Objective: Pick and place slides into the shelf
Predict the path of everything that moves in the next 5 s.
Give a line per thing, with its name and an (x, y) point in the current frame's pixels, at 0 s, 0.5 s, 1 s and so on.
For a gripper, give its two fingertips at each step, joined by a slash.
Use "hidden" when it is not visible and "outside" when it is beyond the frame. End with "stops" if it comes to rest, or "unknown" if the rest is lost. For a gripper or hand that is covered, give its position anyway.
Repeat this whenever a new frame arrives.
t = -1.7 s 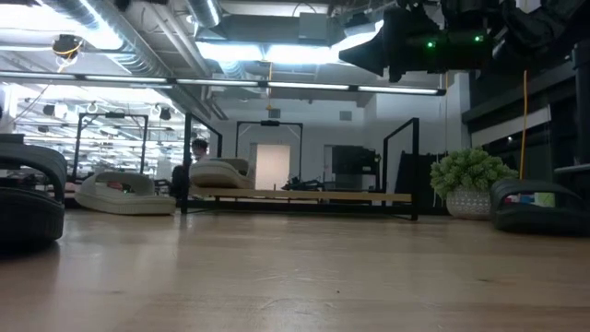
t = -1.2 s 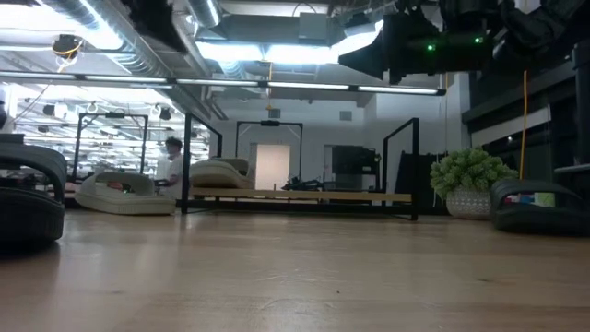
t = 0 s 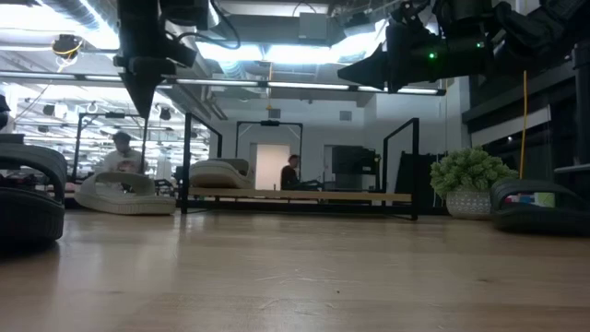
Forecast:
beige slide sandal: (124, 195) (124, 195) (124, 195) (124, 195) (124, 195) (124, 195) (124, 194) (121, 192) (127, 180) (163, 152) (213, 116)
robot's left gripper: (144, 116)/(144, 116) (109, 134)/(110, 138) (117, 159)/(119, 165) (113, 168)/(116, 175) (111, 169)/(114, 176) (111, 166)/(116, 174) (109, 169)/(112, 174) (106, 173)/(106, 173) (119, 157)/(119, 157) (147, 141)/(147, 141) (208, 111)/(208, 111)

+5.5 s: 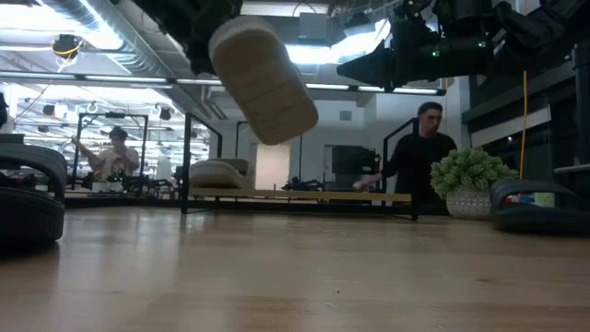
beige slide sandal: (264, 80) (270, 97) (282, 117) (287, 141) (286, 154) (282, 169) (276, 173) (272, 173) stops
robot's left gripper: (251, 83)/(251, 83) (260, 76)/(260, 76) (277, 95)/(277, 95) (277, 130)/(277, 130) (274, 136)/(274, 136) (270, 155)/(270, 155) (265, 156)/(265, 156) (261, 156)/(261, 156) (257, 157)/(257, 159) (257, 150)/(258, 156) (261, 113)/(263, 118)
robot's right gripper: (336, 70)/(337, 71) (336, 69)/(337, 70) (337, 74)/(337, 75) (339, 89)/(339, 90) stops

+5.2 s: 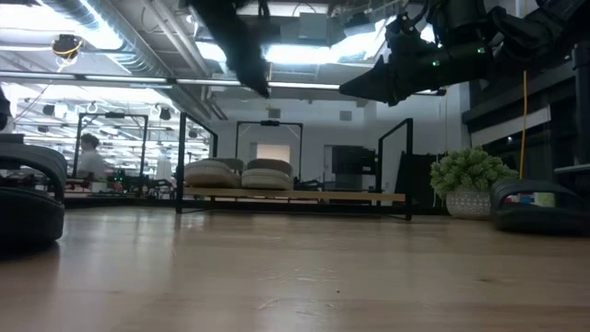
robot's left gripper: (264, 93)/(266, 97) (237, 72)/(237, 72) (195, 59)/(195, 59) (150, 17)/(150, 17) outside outside (35, 78)/(35, 78) (41, 88)/(34, 81) outside outside outside
robot's right gripper: (339, 90)/(339, 91) (338, 85)/(338, 86) (344, 84)/(343, 85) (357, 66)/(356, 67) (389, 39)/(389, 40) (389, 42)/(388, 42) (390, 42)/(387, 44) (392, 51)/(390, 52) stops

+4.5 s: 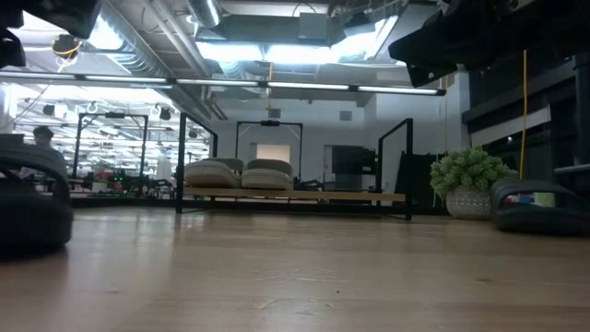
black slide sandal: (20, 202) (21, 206) (21, 210) (12, 204) (14, 201) (15, 200) (15, 200) (14, 200) (11, 202) stops
robot's right gripper: (394, 49)/(393, 50) (395, 49)/(393, 50) (395, 49)/(393, 50) (395, 49)/(393, 50) (395, 49)/(393, 50) (395, 48)/(393, 50) (400, 44)/(399, 45) (402, 40)/(400, 41) (408, 33)/(406, 34) stops

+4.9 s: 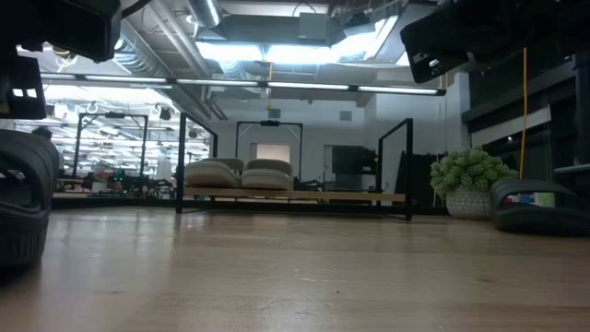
black slide sandal: (7, 201) (6, 203) (3, 203) (9, 205) (21, 209) (94, 206) (156, 202) (193, 199) (211, 198) stops
robot's left gripper: outside outside outside outside outside (96, 147)/(96, 147) (169, 157)/(169, 157) (189, 163)/(189, 163) (196, 165)/(196, 165) (205, 155)/(205, 155) (199, 162)/(200, 151)
robot's right gripper: (408, 33)/(406, 34) (408, 33)/(406, 34) (408, 33)/(406, 34) (408, 33)/(406, 34) (408, 33)/(406, 35) (408, 33)/(406, 34) (395, 13)/(393, 15) (345, 32)/(343, 33) (310, 61)/(299, 66) (310, 56)/(296, 63) (310, 56)/(297, 63)

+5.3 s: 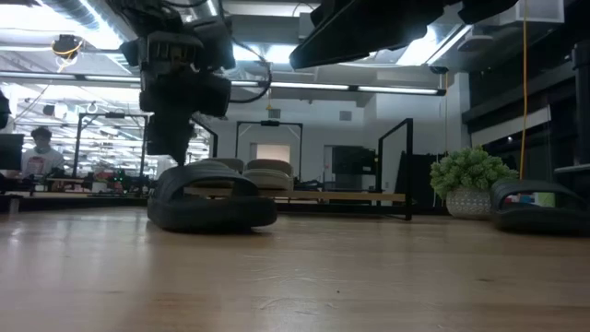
black slide sandal: (211, 198) (211, 198) (211, 198) (211, 198) (211, 198) (211, 198) (214, 198) (218, 198) (222, 197) (226, 197) (217, 163)
robot's left gripper: (182, 158)/(183, 145) (153, 162)/(155, 151) (185, 90)/(184, 84) (192, 63)/(192, 62) (181, 56)/(181, 56) stops
robot's right gripper: (309, 54)/(296, 61) (306, 57)/(294, 65) (293, 79)/(284, 83) (298, 102)/(286, 103) (270, 172)/(261, 166) (264, 197)/(257, 189) (267, 212)/(259, 204) (267, 219)/(260, 210) (261, 215)/(260, 214) (263, 213)/(262, 212) (262, 134)/(261, 134)

